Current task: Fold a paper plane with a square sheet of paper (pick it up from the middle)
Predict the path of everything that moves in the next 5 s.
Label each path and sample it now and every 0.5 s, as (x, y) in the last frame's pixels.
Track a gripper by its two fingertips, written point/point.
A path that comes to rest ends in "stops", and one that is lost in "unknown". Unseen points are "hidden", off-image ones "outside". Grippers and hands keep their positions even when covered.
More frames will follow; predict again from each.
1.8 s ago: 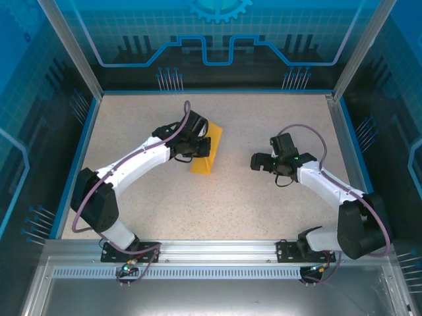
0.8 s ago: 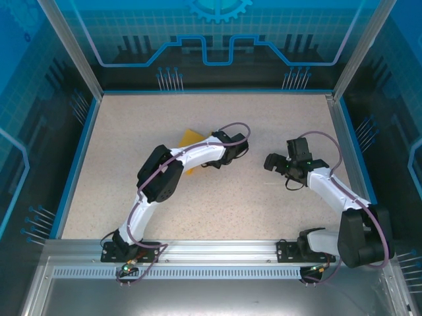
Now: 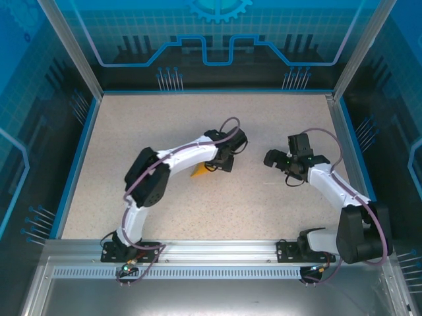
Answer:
orange sheet of paper: (207, 160) (210, 163) (211, 164) (213, 168) (217, 172) stops
robot's left gripper: (213, 164)/(224, 167) (180, 156)/(197, 150) (151, 175)/(169, 162) (149, 174)/(167, 160) (160, 173)/(177, 160) (200, 166)/(211, 160) (212, 170)/(222, 165) (208, 174)/(219, 169) (208, 174)/(219, 169) (208, 174)/(219, 169) (209, 169)/(220, 164)
robot's right gripper: (269, 160)/(289, 169) (221, 148)/(243, 151) (181, 162)/(199, 163) (184, 174)/(200, 172) (203, 186)/(218, 181) (225, 177)/(241, 183) (227, 177)/(242, 184) (224, 182)/(238, 189) (220, 184)/(232, 190) (223, 183)/(229, 187) (225, 182)/(226, 183)

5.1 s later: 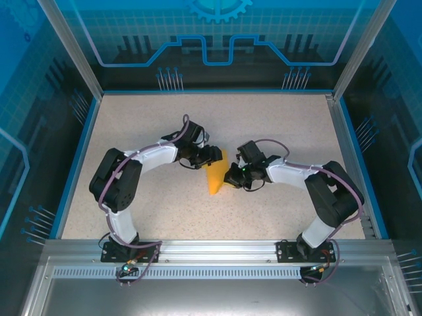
robot's left gripper: (210, 164)/(220, 160) (206, 167)/(217, 163) (206, 166)/(217, 162) (206, 166)/(217, 162) (206, 166)/(217, 162) (206, 166)/(217, 162) (206, 166)/(217, 162) (206, 166)/(217, 162) (201, 160)/(212, 155) (191, 161)/(201, 155) (193, 165)/(202, 159)
robot's right gripper: (225, 182)/(226, 183) (219, 177)/(220, 178) (214, 176)/(215, 176) (213, 177)/(214, 178) (213, 177)/(214, 178) (212, 177)/(214, 178) stops

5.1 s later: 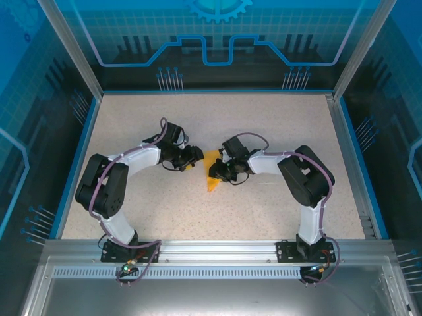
robot's left gripper: (194, 165)/(203, 160) (206, 170)/(208, 169) (208, 176)/(208, 176) stops
robot's right gripper: (210, 177)/(213, 178) (212, 178)/(212, 178) (212, 178)/(212, 178) (212, 178)/(212, 178) (218, 173)/(218, 173) (218, 175)/(218, 175) (219, 176)/(219, 176) (218, 171)/(218, 171) (226, 169)/(226, 169) (221, 166)/(221, 166) (219, 175)/(219, 175)

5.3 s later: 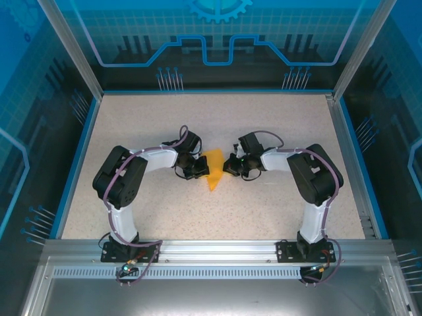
robot's right gripper: (224, 171)/(224, 171) (232, 164)/(232, 164) (214, 186)/(214, 186) (212, 187)/(212, 187) (213, 189)/(213, 189) (211, 187)/(211, 187) (211, 190)/(211, 190) (211, 191)/(211, 191) (211, 183)/(211, 183) (213, 187)/(213, 187) (214, 179)/(214, 179)

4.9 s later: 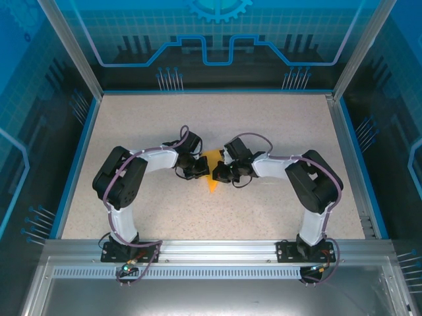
robot's left gripper: (207, 176)/(207, 176) (207, 176)/(207, 176) (207, 176)/(207, 176) (205, 172)/(207, 171) (206, 188)/(206, 188) (206, 191)/(206, 191) (205, 191)/(206, 191) (205, 192)/(205, 192) (205, 192)/(205, 192) (205, 191)/(205, 191) (207, 185)/(207, 185)
robot's right gripper: (213, 179)/(213, 179) (220, 181)/(220, 181) (218, 175)/(218, 175) (217, 177)/(217, 177) (213, 180)/(213, 180) (212, 181)/(212, 181) (210, 184)/(210, 184) (224, 171)/(224, 171) (219, 168)/(219, 168) (212, 178)/(212, 178) (212, 178)/(212, 178)

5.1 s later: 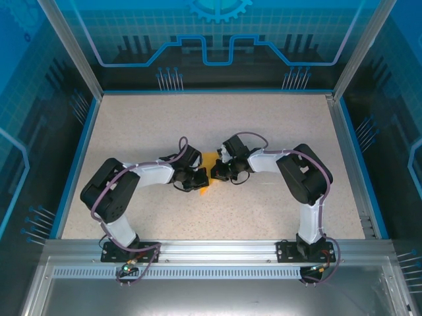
orange sheet of paper: (209, 171) (208, 171) (207, 171) (207, 171) (207, 171) (208, 171) (208, 170) (208, 170) (218, 157) (223, 164) (226, 171)
robot's left gripper: (207, 186)/(207, 185) (206, 188)/(206, 188) (204, 193)/(204, 193) (198, 199)/(199, 199) (202, 181)/(203, 180) (199, 178)/(199, 178) (198, 179)/(198, 179) (194, 177)/(199, 175) (185, 165)/(201, 161) (192, 171)/(207, 172) (203, 173)/(214, 179)
robot's right gripper: (212, 178)/(212, 178) (211, 178)/(211, 178) (211, 179)/(211, 179) (211, 178)/(211, 178) (218, 161)/(225, 164) (217, 168)/(225, 171) (211, 170)/(217, 172) (215, 173)/(215, 173) (225, 157)/(225, 157) (222, 166)/(222, 166) (224, 173)/(224, 173)

